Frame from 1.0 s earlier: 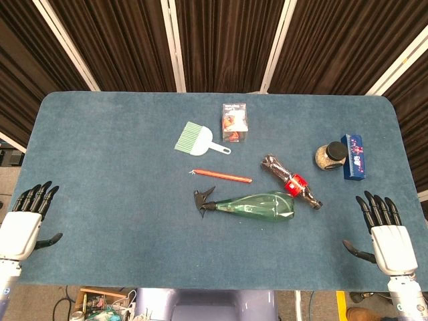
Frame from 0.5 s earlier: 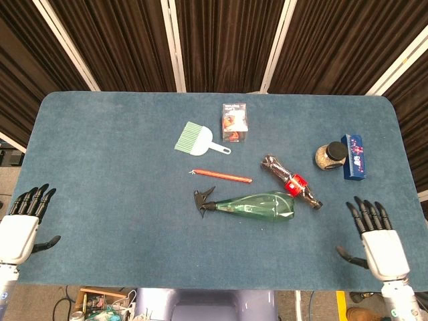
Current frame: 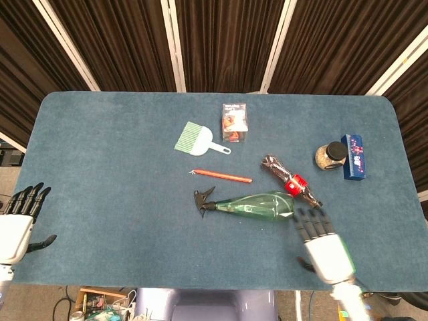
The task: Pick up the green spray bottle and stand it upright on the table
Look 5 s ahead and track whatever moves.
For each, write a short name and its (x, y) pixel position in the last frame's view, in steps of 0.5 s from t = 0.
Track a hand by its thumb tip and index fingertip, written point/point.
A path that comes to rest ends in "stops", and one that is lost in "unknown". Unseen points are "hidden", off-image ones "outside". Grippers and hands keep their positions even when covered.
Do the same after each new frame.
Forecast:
green spray bottle: (250, 205) (250, 205) (250, 205) (255, 210) (258, 201) (244, 191) (244, 191) (259, 195) (265, 199) (258, 208) (255, 212)
left robot hand: (56, 236)/(49, 189) (48, 237)/(38, 188) (43, 234)/(31, 186) (39, 232)/(26, 184) (36, 232)/(22, 184) (39, 236)/(26, 187) (45, 239)/(35, 190) (47, 240)/(38, 191) stops
right robot hand: (298, 258)/(294, 216) (260, 252)/(249, 216) (241, 223)/(227, 198) (214, 214)/(220, 185) (210, 205)/(220, 177) (222, 200)/(223, 164) (238, 199)/(255, 150) (259, 194)/(277, 153) (262, 204)/(283, 165) (253, 215)/(279, 172) (251, 219)/(275, 174)

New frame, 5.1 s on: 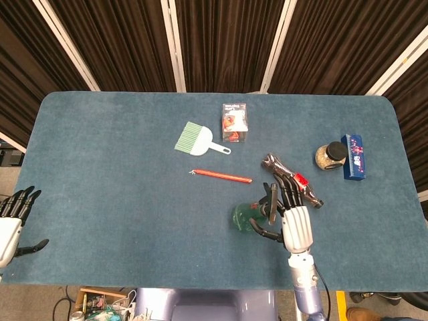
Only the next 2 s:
green spray bottle: (254, 213) (254, 211) (245, 206) (248, 209) (248, 209)
right robot hand: (251, 219)/(274, 175) (247, 224)/(270, 176) (260, 226)/(277, 182) (306, 229)/(325, 187) (366, 235)/(394, 195)

